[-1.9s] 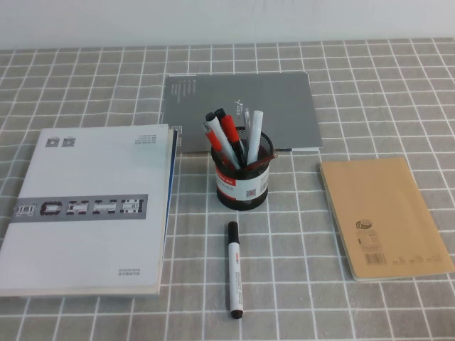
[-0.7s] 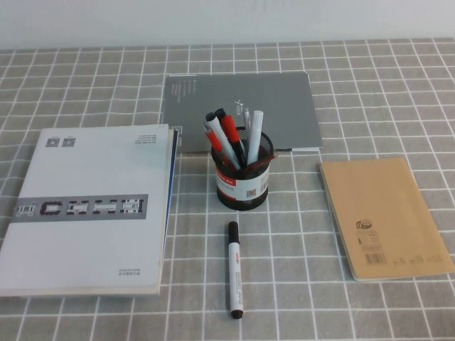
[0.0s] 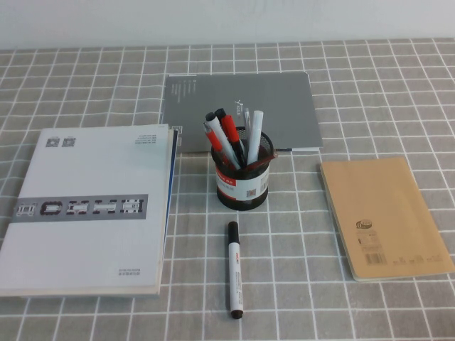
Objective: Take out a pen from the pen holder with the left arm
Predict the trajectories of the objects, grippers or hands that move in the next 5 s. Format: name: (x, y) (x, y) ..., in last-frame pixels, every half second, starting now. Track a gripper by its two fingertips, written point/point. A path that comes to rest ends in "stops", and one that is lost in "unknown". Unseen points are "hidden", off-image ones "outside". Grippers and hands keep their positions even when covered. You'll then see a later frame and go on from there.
red retractable pen: (226, 160) (226, 160) (226, 160) (226, 160) (226, 160) (226, 160) (226, 160) (226, 160) (226, 160) (226, 158) (227, 143)
dark red pencil: (249, 168) (249, 168) (249, 168) (249, 168) (249, 168) (249, 168) (249, 168) (249, 168) (249, 168) (249, 168) (258, 163)
black robot gripper: outside outside outside outside (149, 117)/(181, 126) (165, 133)/(195, 140) (183, 136)/(212, 142) (200, 128)/(224, 136) (205, 131)/(223, 136) (204, 128)/(220, 132) (204, 113)/(220, 117)

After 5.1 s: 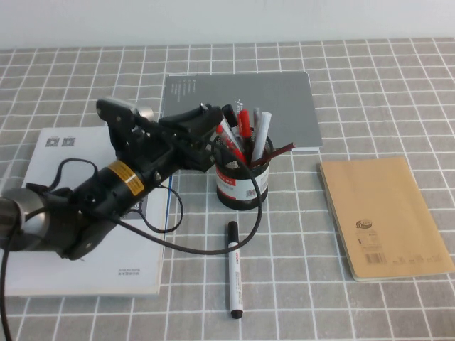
red retractable pen: (227, 140) (181, 106) (179, 208) (195, 247) (214, 264) (223, 262) stops
white marker with black ends: (232, 142) (229, 157) stops
black robot gripper: (204, 109)/(220, 114) (169, 68)/(183, 73) (173, 150)/(184, 158) (192, 181)/(200, 198) (210, 196)/(216, 219) (206, 189)/(213, 211) (174, 175)/(184, 193) (114, 190)/(121, 251) (91, 225)/(94, 289) (77, 215)/(85, 290) outside

